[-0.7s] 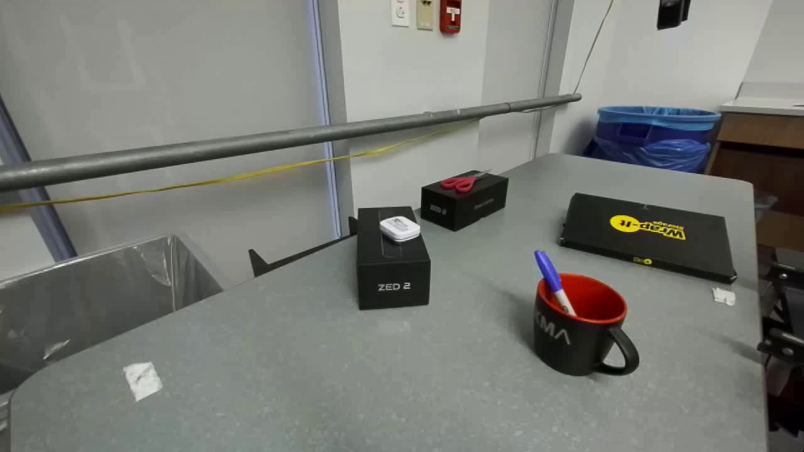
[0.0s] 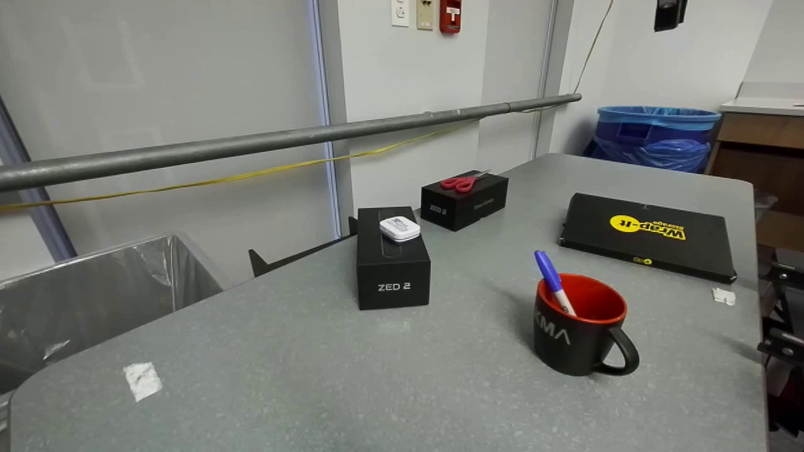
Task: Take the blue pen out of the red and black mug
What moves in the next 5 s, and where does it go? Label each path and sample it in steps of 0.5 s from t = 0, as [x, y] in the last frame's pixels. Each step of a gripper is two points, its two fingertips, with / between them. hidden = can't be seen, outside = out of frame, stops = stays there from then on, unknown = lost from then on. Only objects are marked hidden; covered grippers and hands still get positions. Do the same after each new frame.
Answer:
blue-capped marker pen: [564, 299] [564, 299] [564, 299] [564, 299] [564, 299] [564, 299] [564, 299] [565, 299] [566, 299] [567, 281] [575, 217]
black two-finger robot gripper: [618, 0]/[665, 29] [612, 45]/[660, 67] [607, 90]/[656, 105] [597, 136]/[647, 148] [578, 182]/[629, 199] [551, 217]/[604, 234] [531, 243]/[585, 256] [533, 256]/[575, 264] [543, 264]/[568, 268] [548, 250]/[565, 250] [558, 188]/[575, 186]

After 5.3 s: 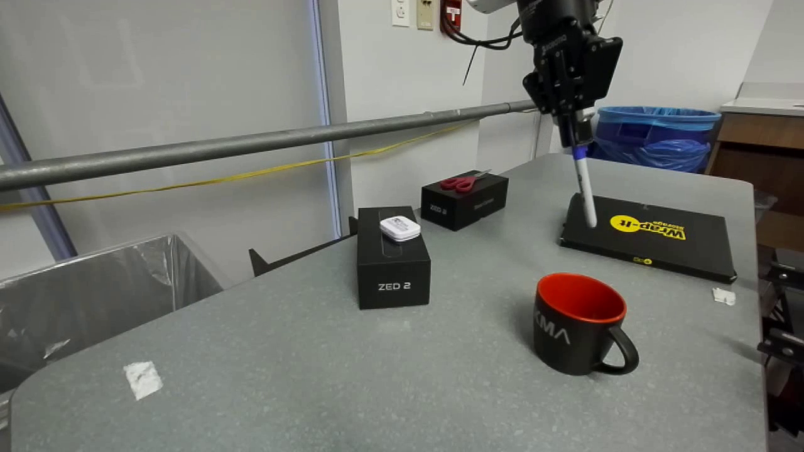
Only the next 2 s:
blue-capped marker pen: [582, 172] [590, 226] [579, 250] [559, 259] [544, 266]
black two-finger robot gripper: [567, 144]/[584, 142] [574, 200]/[586, 202] [562, 222]/[572, 229] [539, 226]/[549, 240] [523, 230]/[533, 247]

